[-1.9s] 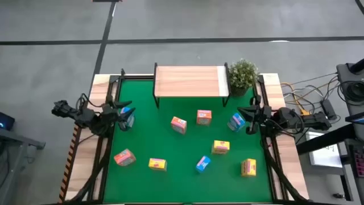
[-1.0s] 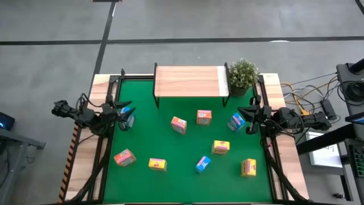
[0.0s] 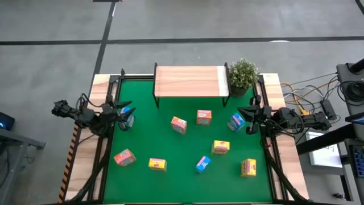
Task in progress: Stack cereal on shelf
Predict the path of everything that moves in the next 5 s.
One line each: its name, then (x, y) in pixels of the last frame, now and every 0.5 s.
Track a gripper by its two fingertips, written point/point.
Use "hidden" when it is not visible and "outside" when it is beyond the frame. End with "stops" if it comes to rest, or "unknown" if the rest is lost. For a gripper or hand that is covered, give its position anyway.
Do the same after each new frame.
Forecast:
robot's left gripper: (133, 102)/(135, 108) (133, 102)/(135, 108) (136, 110)/(136, 114) (138, 110)/(138, 114) (139, 106)/(139, 111) (146, 109)/(146, 114) (150, 112)/(150, 117) (156, 110)/(158, 117) stops
robot's right gripper: (233, 111)/(233, 111) (233, 111)/(233, 111) (229, 114)/(229, 114) (229, 112)/(229, 112) (233, 102)/(233, 102) (231, 104)/(231, 104) (222, 102)/(222, 102) (227, 112)/(227, 112) (235, 117)/(238, 115) (236, 122)/(244, 116) (234, 123)/(241, 118)

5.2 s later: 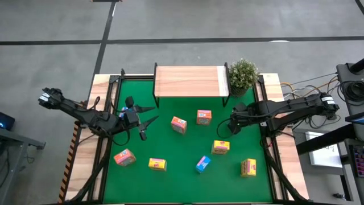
blue cereal box: hidden (230, 119) (221, 110) (202, 91) (190, 77) (186, 76) (187, 78) (187, 78) (187, 78) (187, 77) (183, 73)
robot's left gripper: (156, 108)/(158, 115) (157, 110)/(160, 117) (157, 110)/(160, 117) (157, 109)/(160, 116) (152, 102)/(156, 109) stops
robot's right gripper: (235, 123)/(240, 119) (234, 121)/(237, 118) (224, 110)/(226, 106) (208, 90)/(210, 87) (193, 77)/(196, 74) (183, 77)/(186, 71) (182, 71)/(187, 64) (195, 87)/(197, 82) (197, 91)/(197, 90) (192, 88)/(192, 88) (189, 79)/(189, 79)

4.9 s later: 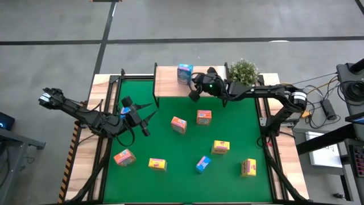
blue cereal box: (185, 75) (174, 68) (174, 68) (174, 66) (175, 66) (174, 66) (173, 66) stops
robot's right gripper: (191, 79)/(191, 79) (181, 76)/(181, 76) (178, 79)/(178, 79) (177, 73)/(177, 73) (181, 77)/(181, 77) (182, 69)/(182, 69) (181, 68)/(181, 68) (180, 66)/(180, 66) (179, 65)/(179, 65) (178, 64)/(178, 64) (186, 80)/(186, 80)

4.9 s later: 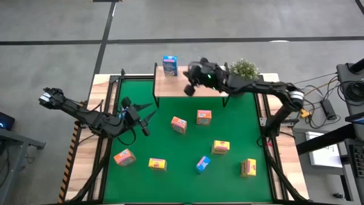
robot's left gripper: (152, 104)/(156, 110) (152, 103)/(157, 108) (147, 116)/(152, 118) (140, 123)/(146, 125) (139, 123)/(145, 126) (138, 132)/(144, 134) (141, 148)/(147, 151) (135, 157)/(141, 165) (123, 156)/(130, 165) (119, 153)/(126, 163) (120, 154)/(126, 162)
robot's right gripper: (184, 75)/(184, 75) (195, 96)/(195, 96) stops

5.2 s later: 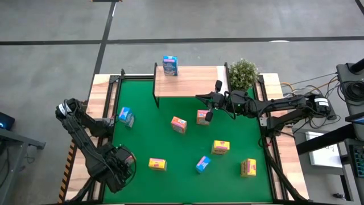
pink cereal box: (125, 158) (125, 159) (125, 161) (130, 161) (143, 146) (156, 129) (162, 119) (169, 108) (178, 97) (188, 73) (189, 75)
robot's left gripper: (121, 155)/(127, 163) (122, 158)/(126, 163) (123, 159)/(127, 165) (126, 159)/(130, 164) (138, 146)/(142, 152) (149, 127)/(153, 133) (154, 114)/(158, 120) (169, 109)/(171, 116) (174, 93)/(175, 100) (183, 70)/(184, 77) (185, 71)/(188, 77)
robot's right gripper: (195, 96)/(195, 96) (195, 97)/(195, 97) (195, 97)/(195, 97) (195, 97)/(195, 97) (195, 97)/(195, 97) (196, 97)/(196, 97) (202, 99)/(202, 99) (211, 99)/(211, 99) (211, 99)/(211, 99) (212, 99)/(212, 99) (213, 97)/(213, 97)

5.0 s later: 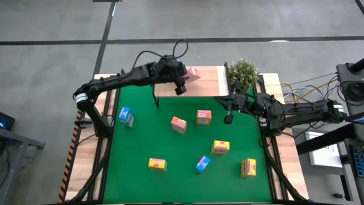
robot's left gripper: (185, 71)/(188, 77) (186, 72)/(189, 79) (184, 68)/(186, 76) (185, 84)/(186, 93) (171, 97)/(172, 107) (155, 96)/(156, 106) (152, 91)/(154, 100) stops
robot's right gripper: (213, 97)/(213, 97) (214, 96)/(214, 96) (214, 96)/(214, 96) (208, 96)/(208, 96) (205, 88)/(205, 88) (195, 72)/(195, 72) (188, 69)/(189, 66) (185, 79)/(185, 68) (186, 78)/(186, 71) (187, 76)/(187, 71) (193, 63)/(194, 58)

